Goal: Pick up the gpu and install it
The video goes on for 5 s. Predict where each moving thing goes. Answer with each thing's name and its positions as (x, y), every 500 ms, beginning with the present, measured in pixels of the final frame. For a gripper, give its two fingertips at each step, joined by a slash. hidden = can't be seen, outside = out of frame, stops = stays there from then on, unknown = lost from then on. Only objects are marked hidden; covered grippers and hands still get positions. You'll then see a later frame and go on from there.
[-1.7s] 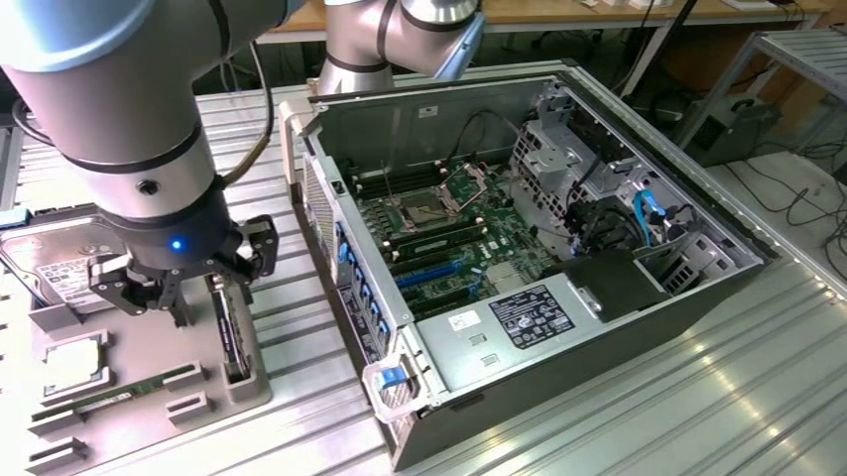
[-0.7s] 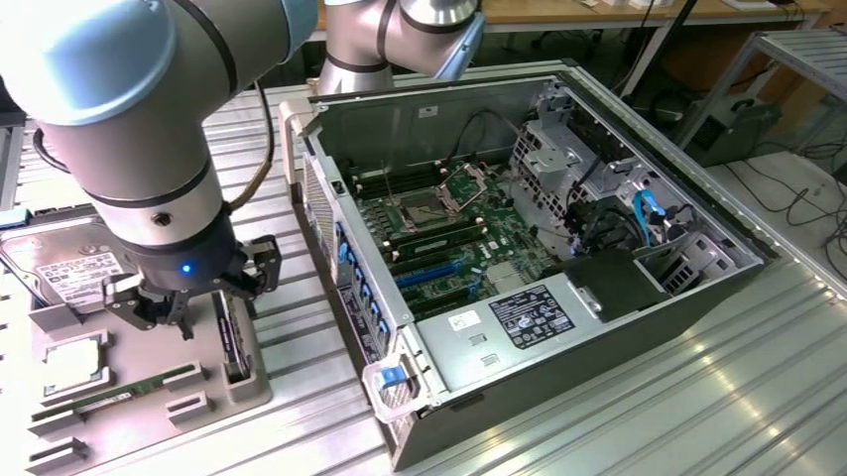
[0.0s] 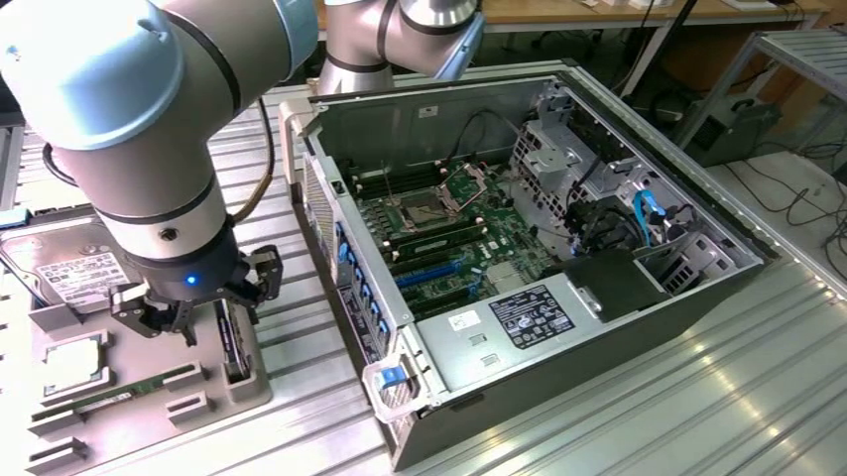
gripper: (251, 319)/(196, 337) (252, 321)/(197, 339) (252, 321)/(197, 339) (254, 318)/(199, 336) (254, 318)/(200, 336) (252, 320)/(205, 335) (249, 321)/(209, 335) (246, 323)/(214, 334) (243, 324)/(218, 333) (241, 325)/(222, 332) (237, 313)/(219, 319)

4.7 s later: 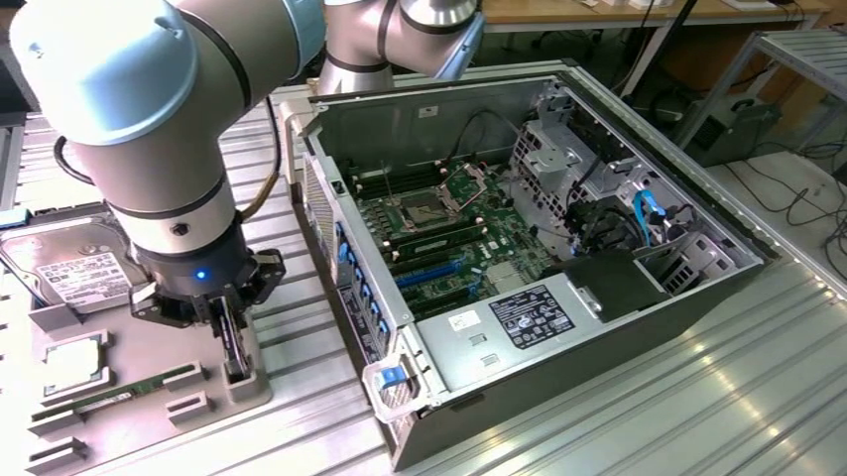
graphics card: (230, 332) (224, 316) (218, 300) (213, 286) (212, 284) (211, 282) (211, 279) (210, 277) stops
gripper: (241, 325)/(224, 331) (236, 309)/(218, 315) (232, 297)/(213, 303) (226, 280)/(206, 286) (225, 278)/(205, 284) (225, 276)/(204, 282) (224, 274)/(204, 280) (224, 273)/(203, 279) (223, 271)/(202, 277) stops

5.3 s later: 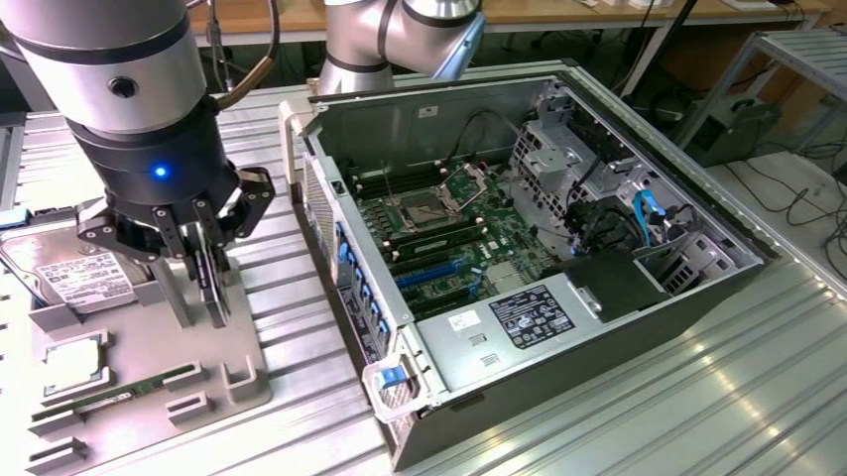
graphics card: (206, 270) (206, 267) (205, 265) (204, 262) (203, 259) (203, 257) (201, 253) (200, 249) (199, 246) (198, 242) (197, 238)
gripper: (221, 265)/(200, 271) (220, 263)/(199, 269) (220, 261)/(198, 267) (219, 257)/(197, 263) (218, 255)/(196, 261) (217, 253)/(195, 259) (216, 249)/(194, 255) (215, 246)/(192, 252) (214, 244)/(191, 250) stops

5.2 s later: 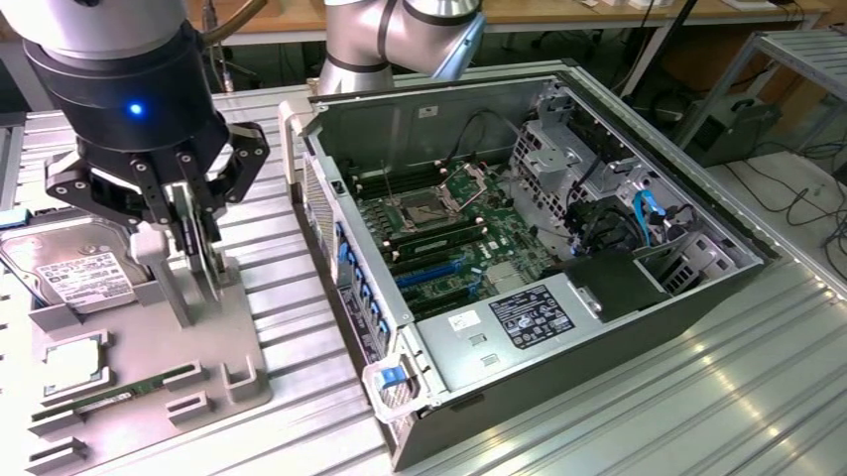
graphics card: (196, 237) (194, 231) (193, 226) (192, 222) (190, 217) (188, 212) (187, 207) (185, 202) (184, 198) stops
gripper: (211, 236)/(188, 242) (210, 230)/(186, 237) (208, 225)/(184, 232) (207, 222)/(183, 228) (205, 217)/(181, 223) (204, 213)/(179, 219) (203, 210)/(178, 216) (201, 203)/(175, 209) (201, 207)/(175, 213) (200, 202)/(173, 208) (198, 198)/(172, 205)

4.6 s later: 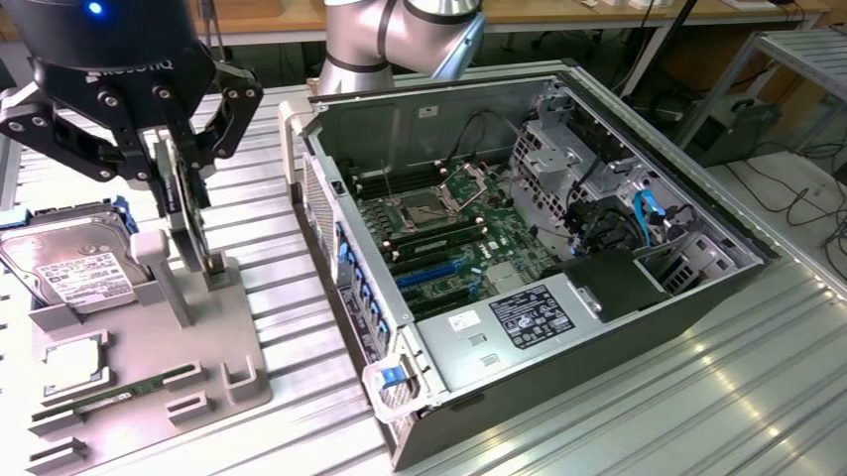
graphics card: (183, 194) (186, 193) (190, 192) (193, 190) (198, 189) (209, 186) (220, 183) (231, 180) (239, 179) (247, 178) (256, 176)
gripper: (199, 201)/(173, 207) (198, 198)/(172, 204) (198, 198)/(172, 204) (199, 198)/(173, 204) (216, 195)/(190, 201) (229, 192)/(204, 198) (237, 191)/(212, 197) (246, 189)/(221, 195) (253, 188)/(228, 194) (260, 187)/(235, 192) (268, 185)/(244, 190)

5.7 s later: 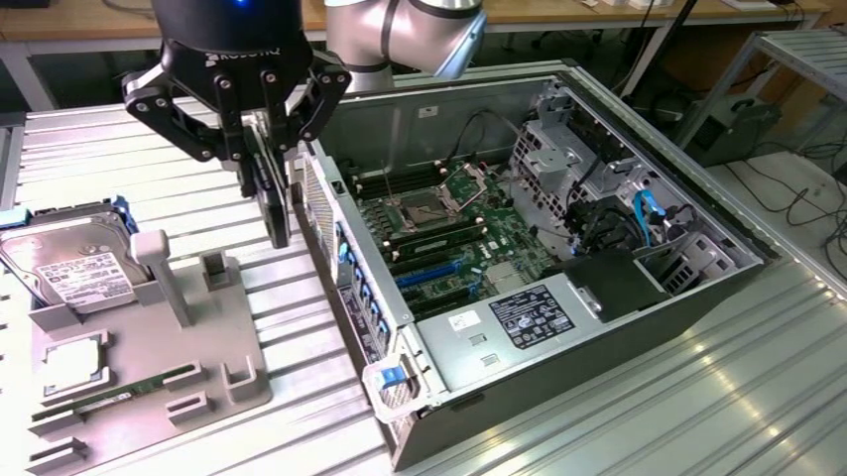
graphics card: (267, 175) (274, 174) (281, 173) (288, 171) (295, 170) (302, 169) (310, 167) (319, 166) (327, 164) (335, 163) (342, 162)
gripper: (277, 183)/(254, 189) (284, 182)/(261, 187) (290, 181)/(266, 186) (295, 180)/(272, 185) (302, 178)/(279, 184) (307, 177)/(285, 183) (314, 176)/(291, 182) (322, 175)/(300, 180) (328, 173)/(307, 179) (335, 172)/(314, 177) (341, 171)/(320, 176)

